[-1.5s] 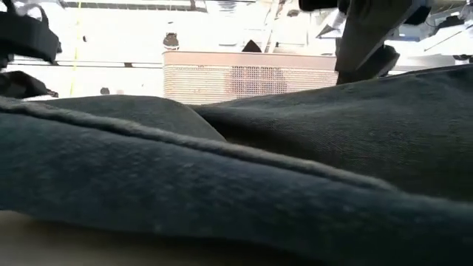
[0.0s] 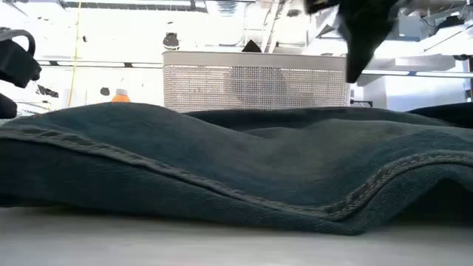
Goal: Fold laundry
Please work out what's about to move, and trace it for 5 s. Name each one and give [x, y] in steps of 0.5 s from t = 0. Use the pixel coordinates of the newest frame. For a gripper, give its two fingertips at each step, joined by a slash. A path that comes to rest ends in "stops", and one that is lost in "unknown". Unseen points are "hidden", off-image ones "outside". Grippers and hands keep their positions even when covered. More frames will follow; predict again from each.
blue denim jeans: [236, 166] [236, 171] [236, 176] [236, 181] [236, 181] [236, 181] [236, 181] [236, 181] [236, 181] [236, 181] [242, 182]
robot's right gripper: [355, 95]/[353, 95] outside outside [458, 107]/[472, 107] [455, 162]/outside [466, 125]/[467, 125] outside outside outside [423, 135]/[430, 134] [415, 131]/[420, 127]

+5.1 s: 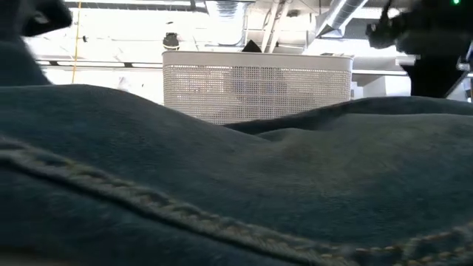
blue denim jeans: [244, 183] [244, 183] [244, 183] [242, 190] [239, 197] [236, 197] [235, 198] [235, 193] [241, 177] [248, 161] [236, 158]
robot's left gripper: [2, 38]/outside outside [69, 101]/[50, 94] [42, 169]/[24, 172] [39, 169]/[23, 174] [67, 138]/[55, 142] [74, 153]/[58, 156] [48, 171]/[41, 173] [62, 116]/[62, 116] [48, 79]/[48, 79] outside
robot's right gripper: [414, 138]/[420, 132] [419, 153]/[427, 151] [375, 145]/[382, 146] [269, 89]/[274, 101] [314, 252]/[307, 247] [403, 50]/[376, 76] [403, 157]/[390, 160] [420, 192]/[416, 192] [396, 76]/[394, 78] [393, 85]/[390, 88] outside

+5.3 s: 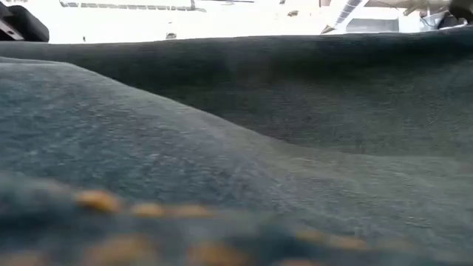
blue denim jeans: [236, 152] [236, 153] [235, 149] [236, 145] [235, 145] [235, 146] [236, 140] [236, 133] [236, 134] [236, 134] [247, 150]
robot's right gripper: outside [396, 89]/[390, 113] [466, 120]/[453, 135] outside outside outside outside outside outside outside [395, 72]/[394, 73]

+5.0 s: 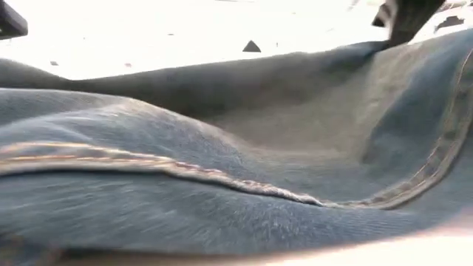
blue denim jeans: [248, 151] [246, 143] [248, 146] [248, 148] [248, 149] [246, 150] [242, 151] [237, 154] [234, 159] stops
robot's left gripper: outside outside outside [31, 60]/[13, 58] [12, 205]/outside [19, 161]/[18, 161] [6, 160]/[6, 160] outside outside outside outside
robot's right gripper: [389, 73]/[388, 74] [329, 93]/[330, 93] [321, 131]/[323, 126] [334, 123]/[337, 114] [359, 100]/[360, 96] [451, 55]/[418, 62] [402, 186]/[385, 165] [356, 129]/[347, 114] [347, 180]/[336, 170] outside outside

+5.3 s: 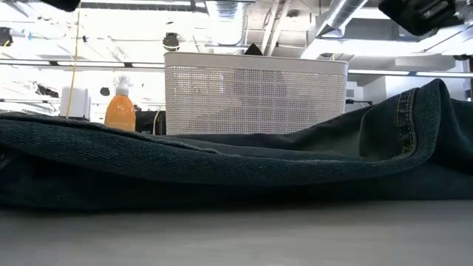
blue denim jeans: [236, 160] [236, 160] [236, 161] [235, 153] [229, 129] [225, 118] [227, 125] [229, 128] [229, 131] [233, 131] [249, 113]
robot's left gripper: outside [125, 56]/[7, 40] [167, 148]/[123, 159] [149, 106]/[148, 106] [149, 27]/[149, 27] [146, 46]/[146, 46] [137, 63]/[137, 63] [137, 65]/[137, 65] [132, 67]/[132, 67] [130, 68]/[130, 68] [121, 73]/[121, 73]
robot's right gripper: outside outside/[467, 20] outside/[415, 56] outside [388, 154]/[353, 136] [349, 200]/[336, 191] outside [412, 18]/[375, 25] [299, 184]/[275, 163] [416, 215]/[412, 214] outside

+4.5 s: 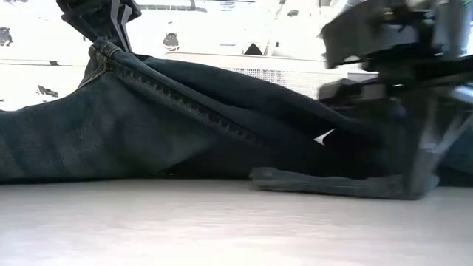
blue denim jeans: [233, 131] [249, 113] [253, 112] [253, 131] [261, 138] [270, 135] [270, 135] [270, 136] [270, 136] [268, 134] [264, 131]
robot's left gripper: [130, 68]/[130, 68] [121, 73]/[121, 73] [112, 77]/[112, 77] [103, 72]/[103, 72] [17, 125]/[17, 125] outside outside outside outside outside outside
robot's right gripper: [416, 215]/[412, 214] outside outside outside outside outside outside [455, 134]/[426, 127] [404, 123]/[372, 115] [400, 173]/[368, 165] [393, 120]/[390, 120]

